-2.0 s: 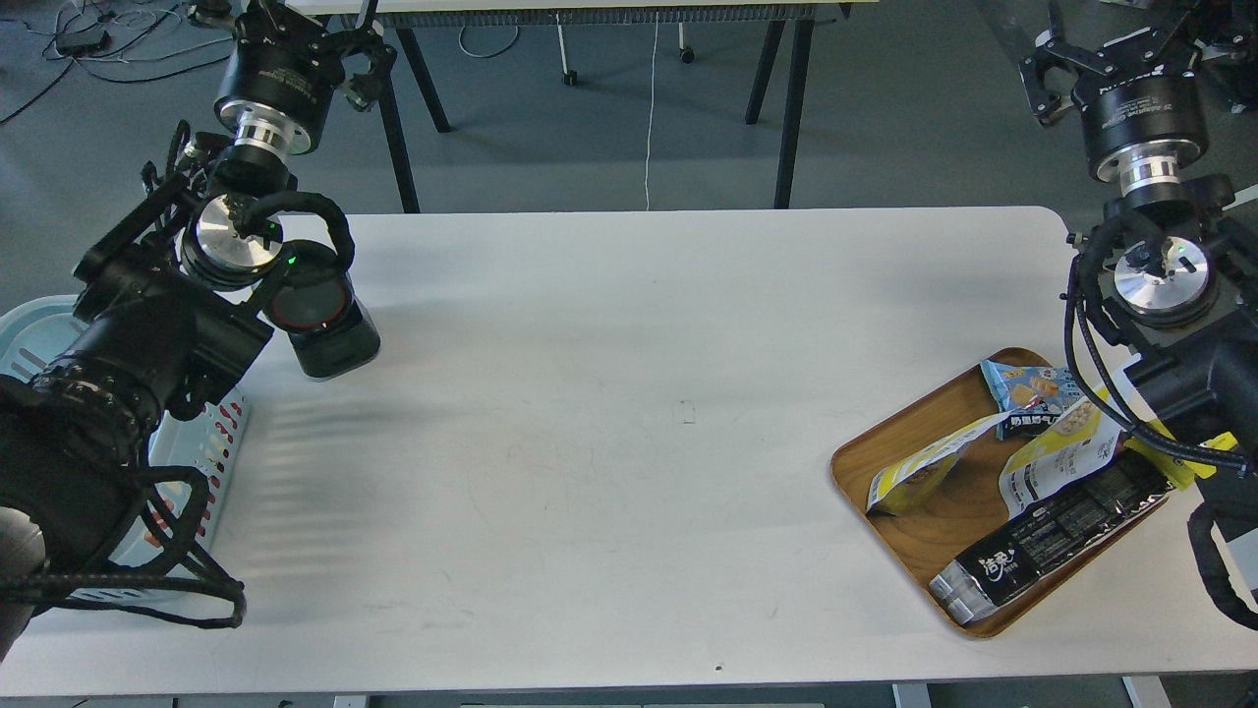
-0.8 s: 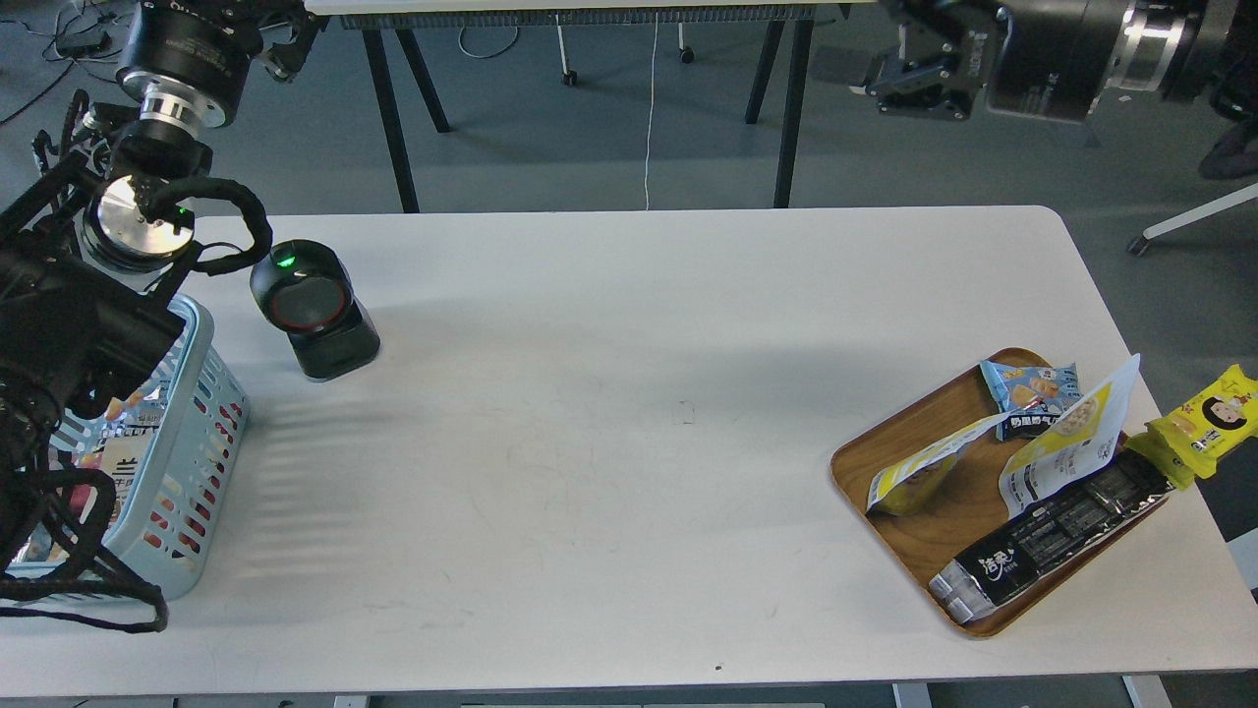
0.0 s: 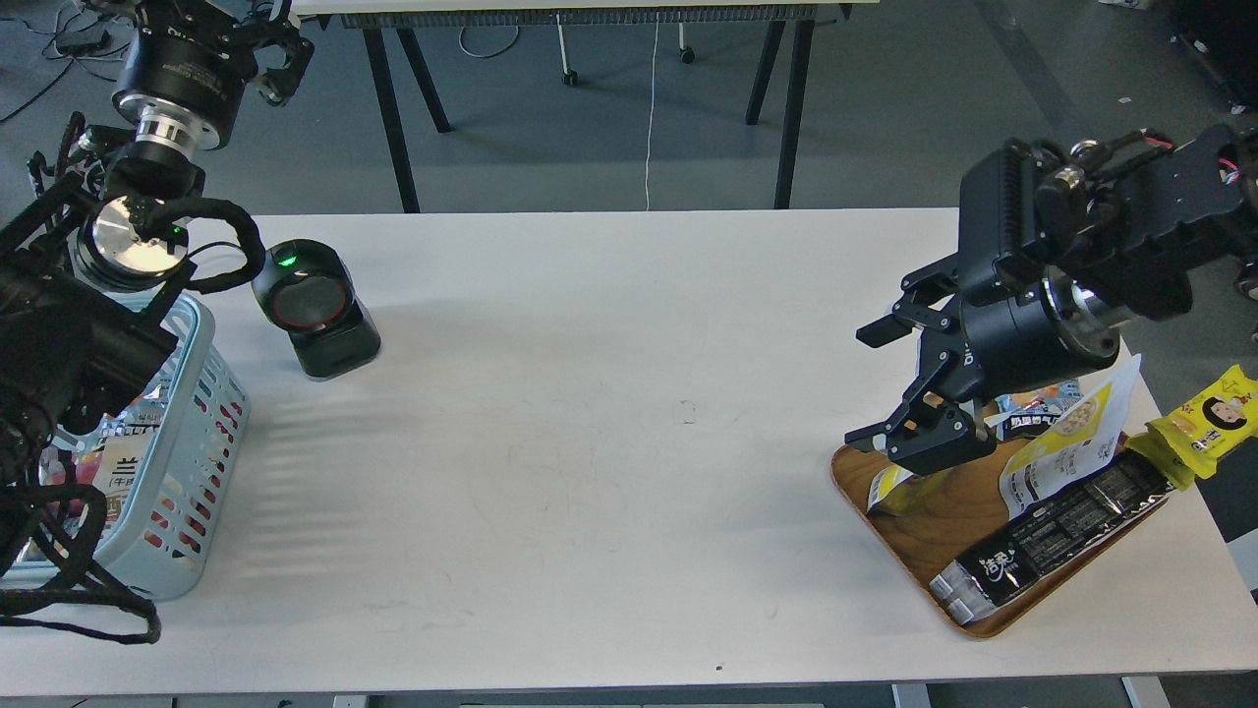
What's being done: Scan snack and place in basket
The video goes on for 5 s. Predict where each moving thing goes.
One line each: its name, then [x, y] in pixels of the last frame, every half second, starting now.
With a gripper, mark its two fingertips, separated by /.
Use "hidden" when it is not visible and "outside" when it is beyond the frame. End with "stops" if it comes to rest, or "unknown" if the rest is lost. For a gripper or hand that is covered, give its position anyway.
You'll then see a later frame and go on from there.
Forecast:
yellow and white snack pouch: [928, 468] [928, 468] [928, 468] [922, 470] [905, 414] [806, 386] [679, 367] [592, 385] [588, 400] [588, 411] [588, 421]
robot's left gripper: outside/[309, 11] outside/[273, 13] outside/[277, 22] outside/[270, 21] outside/[269, 21] outside/[277, 23] outside/[275, 24] outside/[273, 27] outside/[270, 30] outside/[273, 33] outside/[242, 9]
robot's right gripper: [856, 443]/[868, 350] [961, 527]/[941, 433] [962, 462]/[956, 418] [964, 443]/[964, 443] [953, 399]/[953, 399] [825, 316]/[825, 316] [693, 317]/[693, 317] [630, 362]/[630, 362] [613, 369]/[613, 366] [614, 374]/[613, 358] [580, 337]/[590, 257]

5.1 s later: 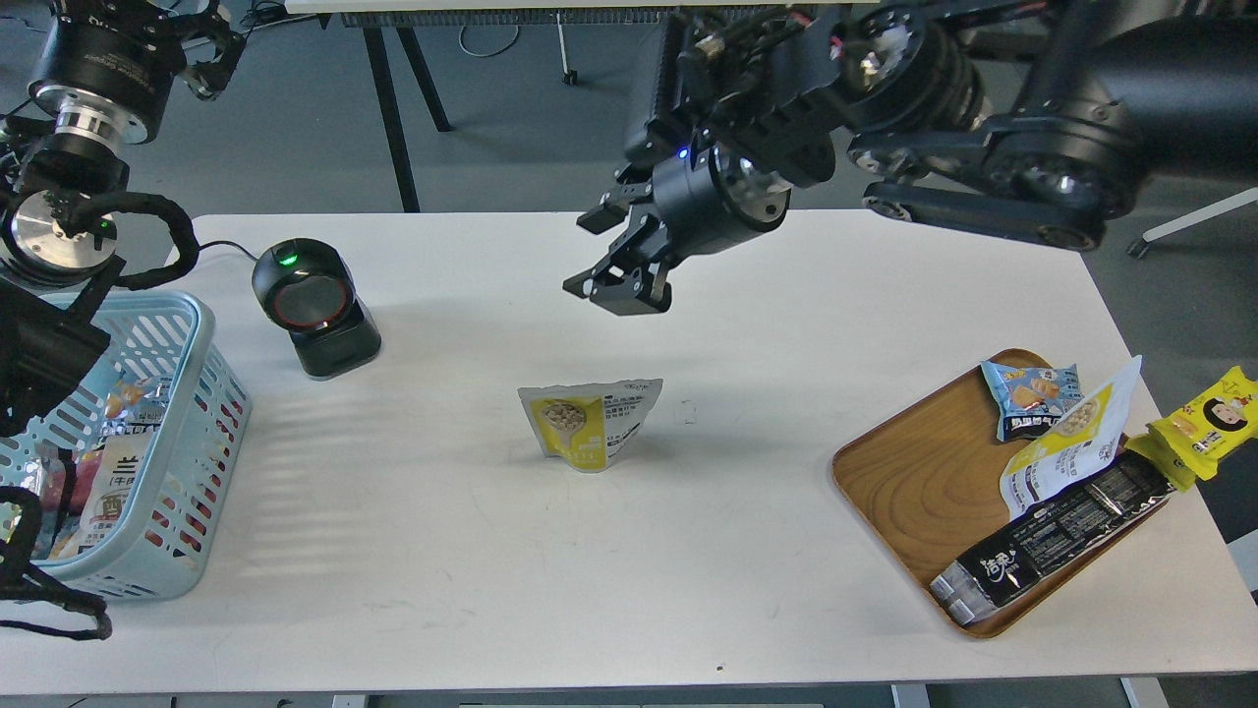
yellow and white snack pouch: [588, 421] [588, 421] [588, 421] [588, 421] [588, 421] [588, 421] [588, 420] [590, 414] [577, 386] [537, 360] [393, 345]
robot's left gripper: outside/[239, 4] outside [523, 24]/[486, 67] [682, 346]/[645, 267] [682, 461]/[661, 378] [658, 421]/[640, 366] [620, 412]/[608, 382] [575, 403]/[569, 389] [582, 397]/[582, 397] [492, 349]/[492, 349] [361, 342]/[361, 342]
robot's right gripper: [584, 318]/[601, 230] [742, 82]/[802, 60] outside/[966, 45] outside/[1017, 40] [1080, 33]/[982, 93] [1064, 28]/[965, 88] [1081, 18]/[979, 78] [1082, 16]/[979, 75] [1092, 4]/[987, 64] outside/[995, 49] outside/[995, 46]

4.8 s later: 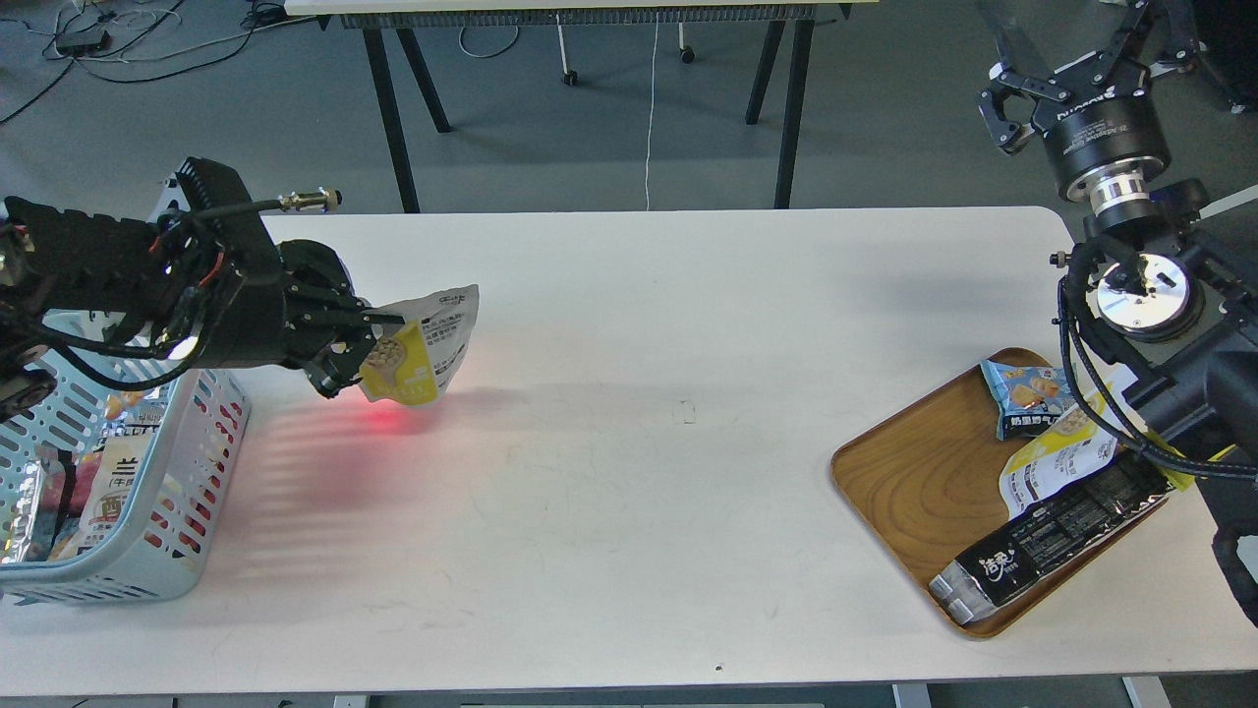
yellow and white snack pouch: [417, 346] [352, 344] [362, 350] [376, 340] [391, 330] [395, 334] [396, 339] [393, 340] [390, 341] [298, 308] [94, 276]
robot's left gripper: [395, 337]/[395, 337] [323, 338]/[323, 338] [329, 333]/[329, 333] [349, 327]/[349, 327] [365, 317]/[365, 317] [362, 317]/[362, 317] [367, 327]/[367, 327] [361, 324]/[361, 324] [361, 325]/[361, 325] [295, 300]/[295, 300] outside
robot's right gripper: outside/[997, 47] outside/[991, 37] outside/[993, 32] outside/[993, 31] outside/[991, 30] outside/[990, 22] outside/[990, 21] outside/[989, 19] outside/[990, 14] outside/[988, 14] outside/[968, 9]

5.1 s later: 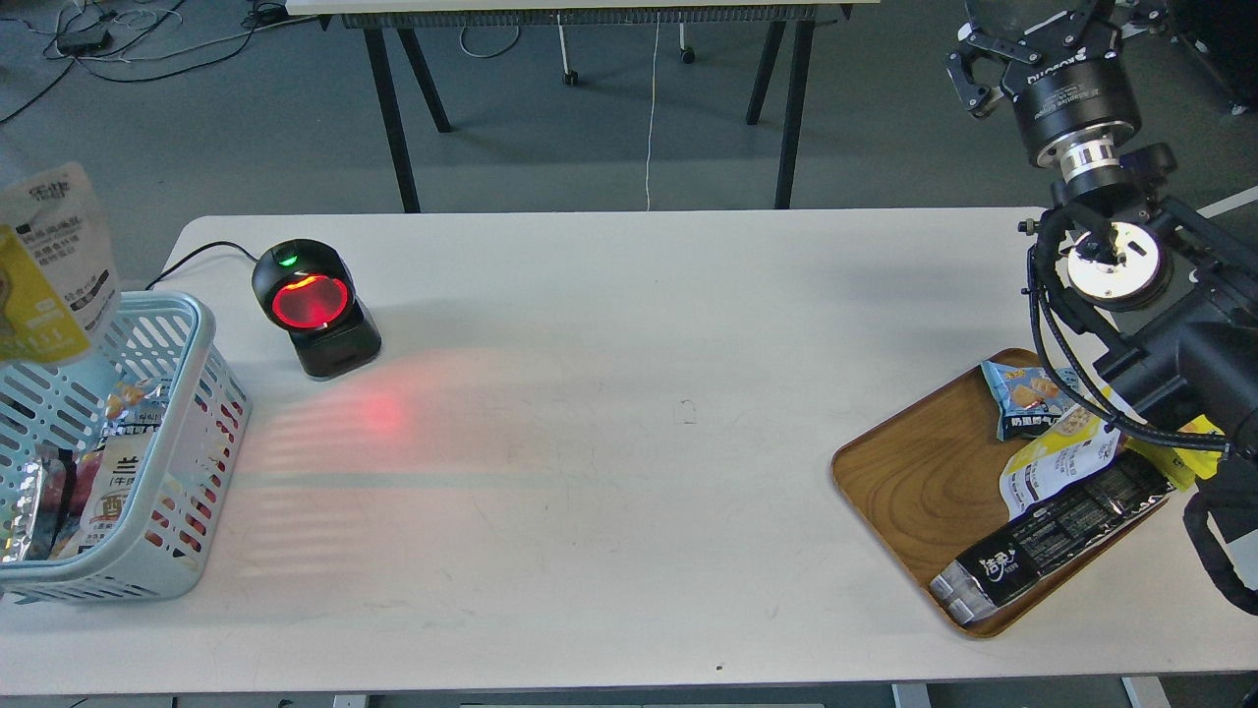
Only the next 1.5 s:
yellow and white snack pouch: [39, 269] [78, 319] [117, 368] [145, 405]
robot's left gripper: outside [38, 372]/[20, 350] [28, 238]/outside outside/[127, 2]
robot's right gripper: outside/[966, 3] outside outside outside

